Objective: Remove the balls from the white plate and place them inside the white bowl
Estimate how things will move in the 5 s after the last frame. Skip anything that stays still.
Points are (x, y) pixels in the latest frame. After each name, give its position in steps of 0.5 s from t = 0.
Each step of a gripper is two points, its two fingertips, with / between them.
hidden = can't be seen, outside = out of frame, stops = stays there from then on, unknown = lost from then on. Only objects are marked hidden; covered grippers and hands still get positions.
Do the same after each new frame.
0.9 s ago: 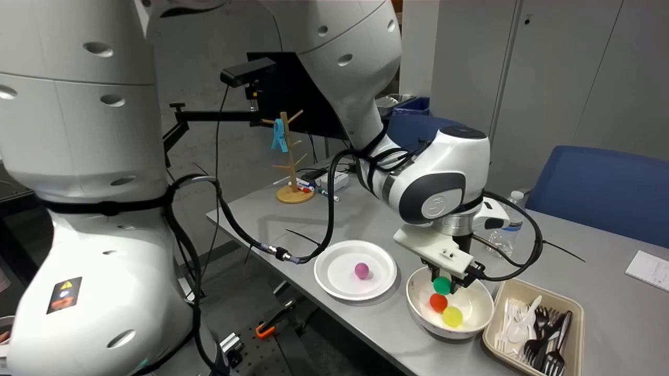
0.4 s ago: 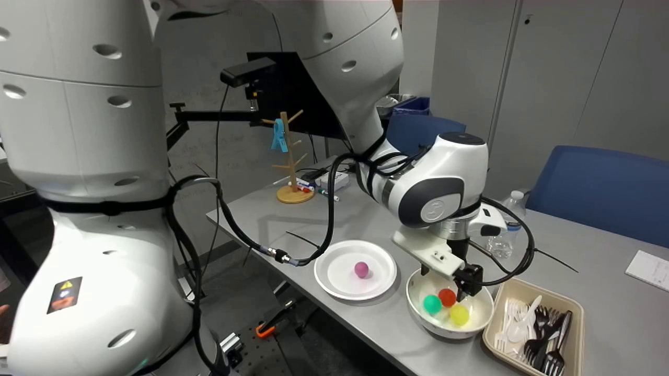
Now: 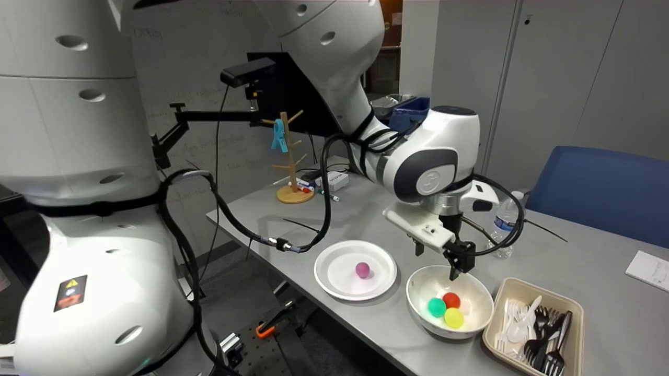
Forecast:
purple ball: (362, 270) (362, 270) (362, 270) (362, 270) (362, 270) (362, 270) (362, 270) (362, 270) (367, 261) (372, 252) (385, 246)
gripper: (453, 278)/(421, 256) (424, 256)/(394, 238) (388, 260)/(362, 242) (374, 269)/(347, 252) (376, 270)/(349, 253) (383, 268)/(355, 255) (380, 268)/(352, 256) (373, 277)/(351, 267) (368, 278)/(355, 272) (374, 265)/(361, 259) (400, 252)/(385, 247)

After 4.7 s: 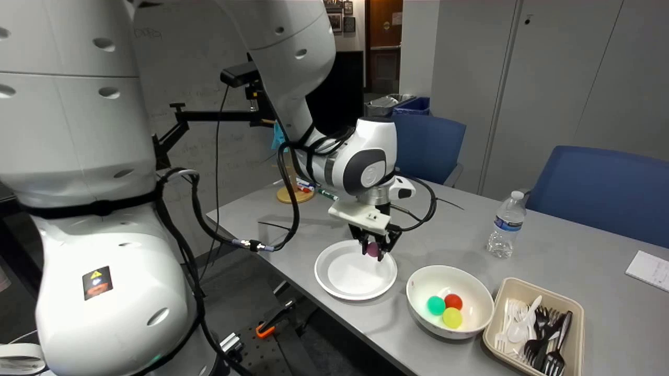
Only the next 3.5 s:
purple ball: (373, 249) (391, 245) (408, 244) (428, 261) (447, 278) (458, 299) (457, 310) (461, 311)
gripper: (379, 259)/(366, 253) (411, 251)/(395, 246) (414, 251)/(398, 246) (439, 259)/(422, 252) (455, 282)/(437, 270) (464, 285)/(432, 262) (469, 263)/(435, 241) (469, 237)/(434, 217)

